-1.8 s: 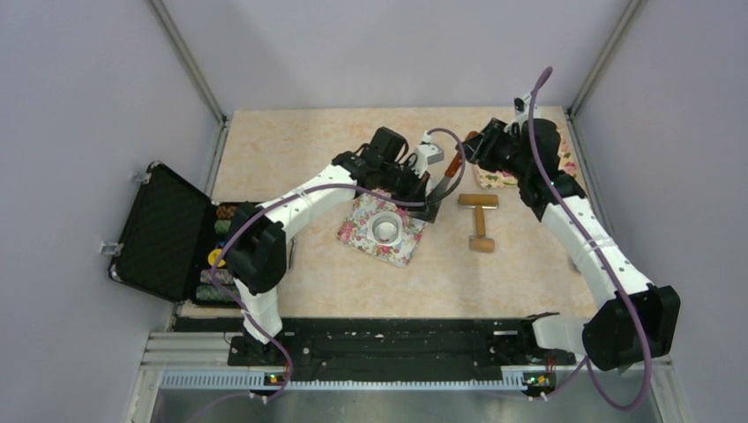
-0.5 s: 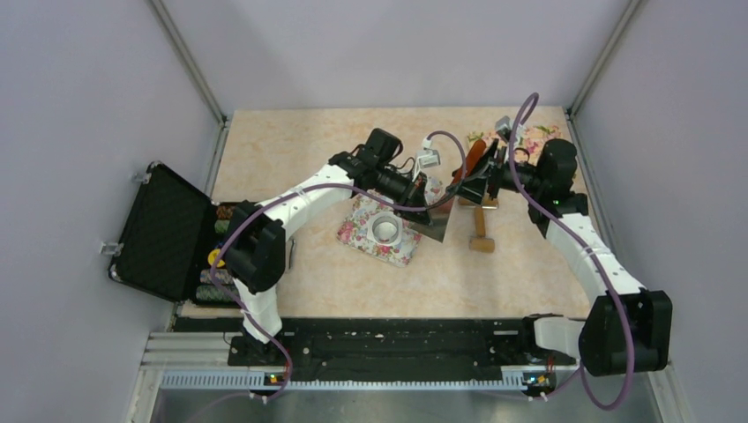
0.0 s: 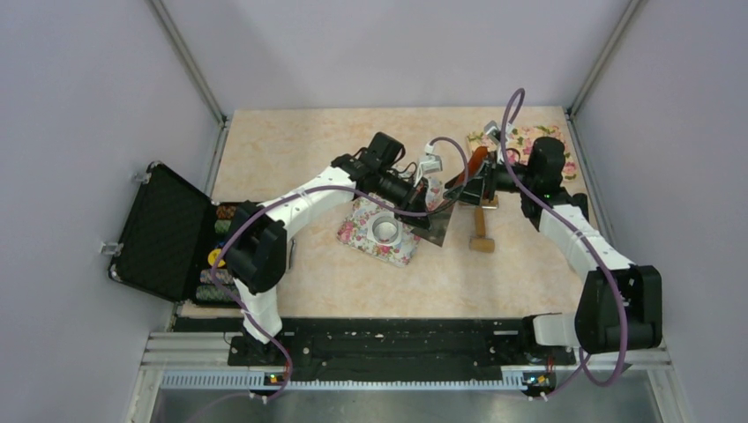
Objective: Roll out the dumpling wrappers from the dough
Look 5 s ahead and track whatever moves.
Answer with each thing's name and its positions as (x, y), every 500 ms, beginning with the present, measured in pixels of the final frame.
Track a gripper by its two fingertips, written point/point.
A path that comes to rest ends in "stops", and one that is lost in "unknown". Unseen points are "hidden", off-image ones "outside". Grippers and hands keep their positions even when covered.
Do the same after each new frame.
metal scraper with wooden handle: (451, 201) (452, 201) (462, 179) (429, 207) (416, 222) (403, 225) (396, 226) (392, 226) (389, 225) (386, 217) (379, 207)
robot's left gripper: (434, 230)/(434, 230) (434, 230)/(434, 231) (397, 180)/(408, 196) (351, 177)/(374, 186) (349, 179)/(368, 186) (354, 188)/(365, 191) (357, 188)/(364, 191) (363, 191)/(363, 191) stops
robot's right gripper: (443, 194)/(444, 186) (444, 190)/(444, 188) (450, 175)/(452, 172) (416, 199)/(418, 195) (400, 223)/(401, 219) (386, 224)/(387, 220) (385, 224)/(386, 221) (384, 229)/(385, 225) (389, 225)/(390, 221) (393, 216)/(394, 212) (386, 204)/(388, 200)

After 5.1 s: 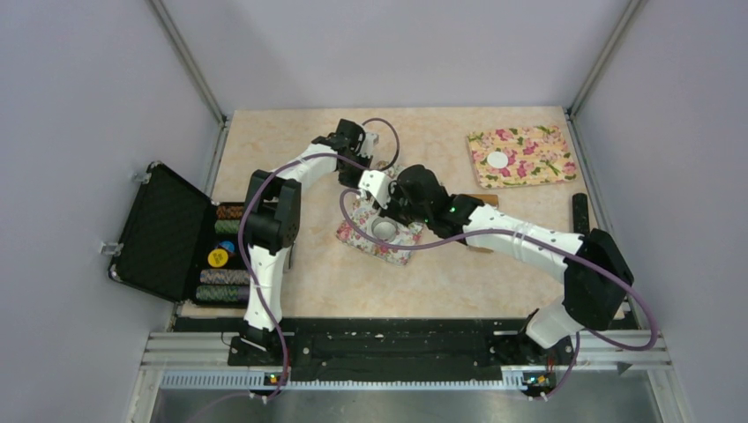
metal scraper with wooden handle: (376, 204) (375, 200) (373, 196) (373, 193) (373, 193) (367, 188) (363, 184) (366, 190) (375, 188) (426, 188) (425, 208)
robot's right gripper: (386, 207)/(387, 203) (389, 211)/(390, 207) (383, 198)/(385, 194) (367, 191)/(369, 187) (361, 188)/(362, 185) (347, 191)/(348, 187) (347, 176)/(349, 173) (355, 189)/(358, 186) (350, 184)/(353, 181) (415, 182)/(418, 179) (413, 209)/(415, 206)

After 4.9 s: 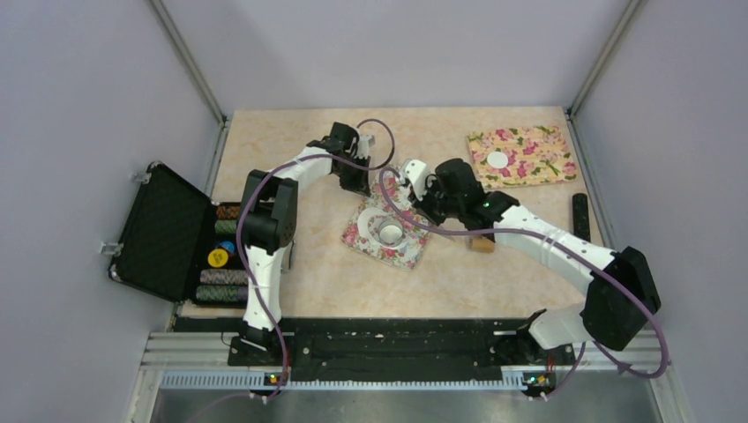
metal scraper with wooden handle: (428, 207) (417, 212) (412, 216) (406, 217) (398, 222) (391, 219) (392, 220) (391, 224) (389, 233) stops
robot's right gripper: (418, 209)/(420, 206) (396, 207)/(398, 203) (395, 215)/(397, 212) (392, 219)/(394, 216) (383, 228)/(385, 225) (375, 222)/(377, 218) (386, 224)/(387, 220) (388, 231)/(389, 227) (388, 239)/(388, 235) (385, 240)/(385, 236) (382, 239)/(381, 235)

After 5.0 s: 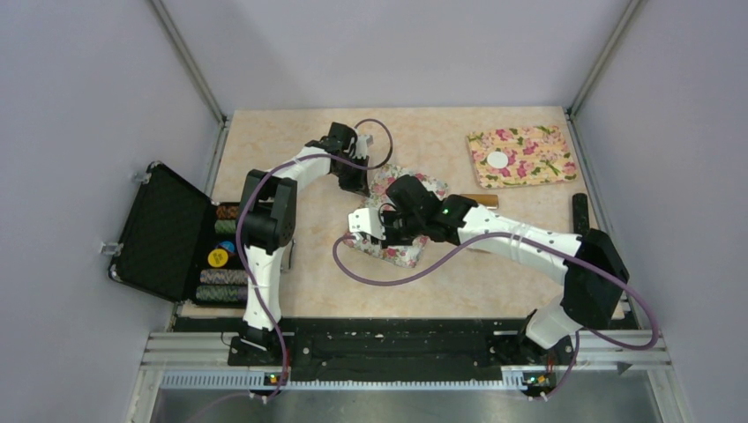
metal scraper with wooden handle: (383, 235) (383, 236) (383, 237) (381, 240) (378, 239) (369, 229) (362, 221) (355, 229) (348, 239) stops
robot's right gripper: (382, 239)/(381, 235) (383, 240)/(382, 236) (383, 241)/(382, 237) (379, 247)/(379, 243) (374, 251)/(374, 247) (361, 237)/(362, 233) (345, 215)/(346, 211) (347, 231)/(347, 227) (343, 246)/(343, 242) (343, 238)/(344, 234) (338, 238)/(340, 234)

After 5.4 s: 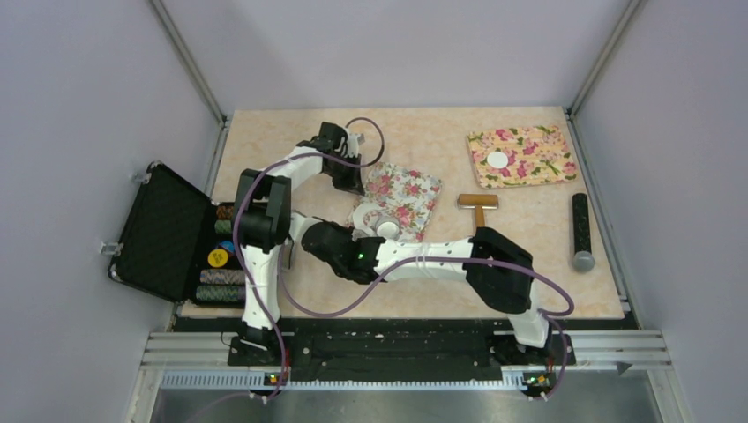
metal scraper with wooden handle: (346, 234) (353, 227) (353, 219) (355, 210) (367, 201) (380, 181) (389, 171) (379, 184) (374, 187) (375, 189) (379, 184)
curved dough scrap: (368, 215) (369, 209) (372, 208) (373, 207) (377, 207) (382, 209) (383, 209) (383, 209) (384, 210) (385, 209) (389, 198)
robot's right gripper: (331, 226)/(333, 222) (333, 213)/(335, 210) (335, 213)/(336, 210) (341, 198)/(342, 195) (382, 183)/(383, 180) (387, 154)/(390, 151) (384, 151)/(387, 148) (363, 175)/(365, 172) (361, 181)/(361, 178) (363, 188)/(363, 185) (365, 180)/(365, 177)

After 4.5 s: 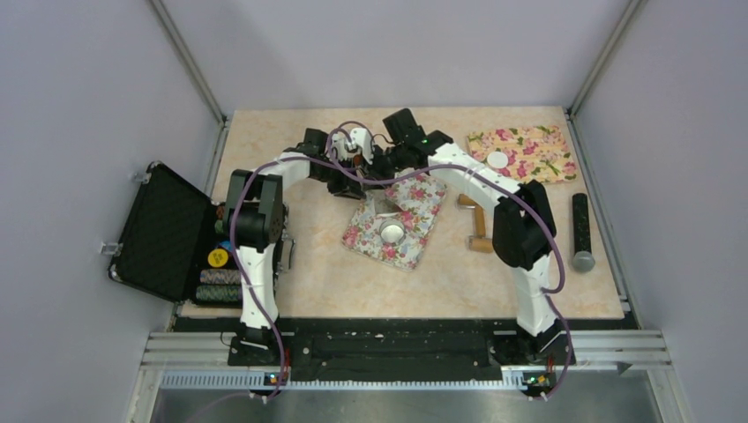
metal scraper with wooden handle: (375, 189) (380, 184) (381, 176) (391, 163) (403, 145) (458, 154) (473, 182) stops
white floral tray: (394, 219) (398, 207) (400, 200) (401, 199) (401, 199) (400, 203) stops
metal ring cutter: (392, 233) (393, 220) (400, 214) (401, 213) (401, 213) (397, 217) (395, 222) (395, 222) (395, 217) (395, 189) (390, 167)
curved dough scrap: (385, 209) (389, 198) (398, 186) (408, 174) (415, 168) (412, 172) stops
round dough wrapper: (392, 234) (393, 221) (400, 215) (401, 214) (401, 214) (397, 218) (395, 224) stops
robot's left gripper: (361, 197)/(366, 196) (366, 198)/(366, 198) (367, 197)/(367, 197) (367, 197)/(367, 197) (367, 197)/(367, 197) (365, 199)/(365, 199) (377, 185)/(390, 191) (385, 205)/(394, 211) (388, 211)/(388, 212) (387, 183)/(387, 183) (383, 166)/(383, 166)
robot's right gripper: (363, 188)/(364, 184) (365, 180)/(366, 176) (368, 173)/(370, 170) (385, 149)/(386, 145) (384, 122)/(386, 119) (445, 137)/(448, 134) (460, 180)/(463, 177) (462, 175)/(465, 173) stops

